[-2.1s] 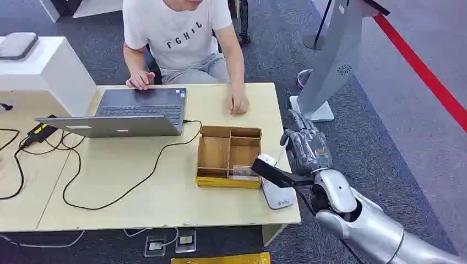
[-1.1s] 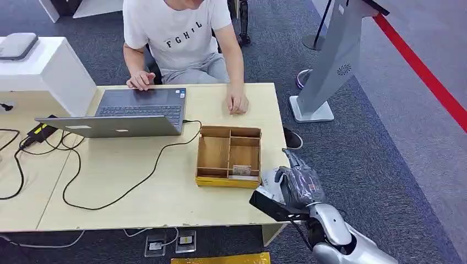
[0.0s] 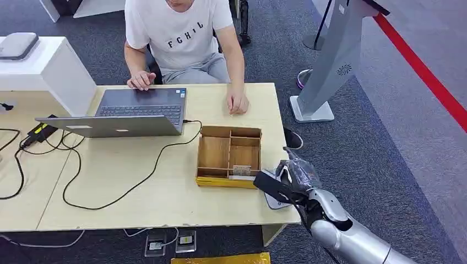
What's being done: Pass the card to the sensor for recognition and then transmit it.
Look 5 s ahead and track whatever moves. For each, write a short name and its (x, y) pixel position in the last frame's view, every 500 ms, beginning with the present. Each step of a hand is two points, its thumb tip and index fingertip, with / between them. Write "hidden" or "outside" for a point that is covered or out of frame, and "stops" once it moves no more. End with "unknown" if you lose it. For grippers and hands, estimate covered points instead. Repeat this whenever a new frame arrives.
white ID card: (275, 177) (277, 175) hidden hidden hidden hidden hidden (216, 102) hidden hidden (221, 101)
robot hand: (278, 176)/(282, 165) (280, 176)/(284, 165) (280, 156)/(284, 145) (278, 123)/(281, 111) (248, 109)/(249, 96) (212, 99)/(209, 85) (211, 108)/(208, 86) (200, 123)/(196, 76) (206, 143)/(211, 97) (213, 167)/(226, 121) (227, 200)/(238, 150)
human hand on the right: (228, 108)/(232, 113) (228, 108)/(232, 113) (228, 107)/(231, 112) (228, 106)/(231, 111) (213, 104)/(216, 111) (193, 102)/(198, 112) (208, 106)/(216, 107) (212, 102)/(218, 105) (209, 115)/(214, 119) (209, 120)/(213, 125) (222, 99)/(225, 104)

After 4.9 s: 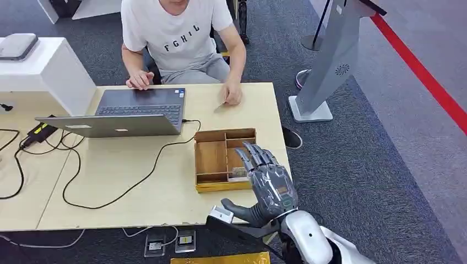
robot hand: (223, 201)/(236, 150) (243, 197)/(244, 150) (237, 194)/(236, 146) (234, 192)/(233, 146) (233, 192)/(231, 147) (231, 193)/(230, 150) (229, 195)/(227, 151) (228, 196)/(225, 153) stops
human hand on the right: (223, 98)/(226, 104) (217, 99)/(220, 105) (217, 99)/(221, 106) (217, 98)/(221, 106) (217, 98)/(220, 106) (217, 98)/(220, 106) (216, 92)/(220, 99) (216, 86)/(220, 92) (215, 79)/(220, 85) (197, 4)/(200, 0) (190, 1)/(193, 0)

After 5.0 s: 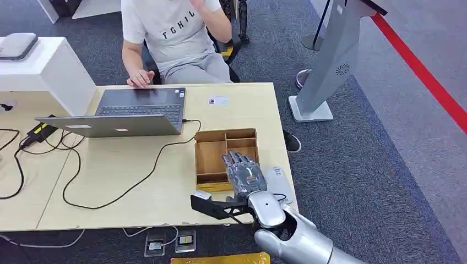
robot hand: (227, 198)/(223, 156) (230, 189)/(226, 167) (230, 184)/(226, 171) (224, 189)/(225, 159) (227, 187)/(228, 146) (232, 184)/(234, 143) (235, 185)/(239, 143) (236, 184)/(241, 142) (236, 184)/(240, 143) (239, 176)/(241, 157) (242, 174)/(242, 161)

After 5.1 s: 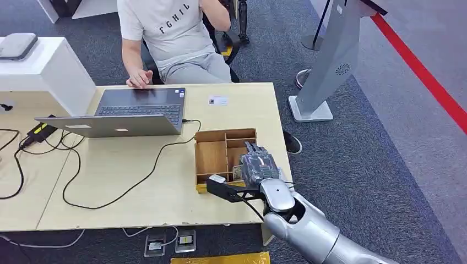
beige printed card: (242, 172) (241, 172) (242, 166) (242, 158) (242, 146) (241, 127) (239, 108) (234, 95) (227, 85) (224, 82) (225, 88)
robot hand: (243, 174)/(242, 162) (243, 173)/(242, 162) (243, 167)/(243, 155) (244, 160)/(243, 147) (244, 148)/(242, 135) (242, 129)/(239, 115) (240, 110)/(236, 96) (241, 97)/(239, 81) (243, 88)/(246, 68) (291, 92)/(298, 76) (372, 147)/(383, 139)
human hand on the right: outside outside outside outside outside outside (235, 91)/(240, 98) (231, 87)/(236, 94) (224, 81)/(229, 87) (219, 80)/(225, 85) (221, 85)/(227, 91)

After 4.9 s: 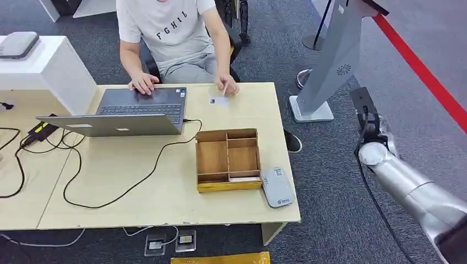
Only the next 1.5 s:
beige printed card: (225, 88) (225, 88) (236, 130) (244, 163)
robot hand: (366, 125)/(377, 117) (396, 233)/(410, 230) outside outside
human hand on the right: (220, 87)/(227, 92) (221, 79)/(225, 87) (235, 122)/(238, 130) (246, 157)/(248, 165)

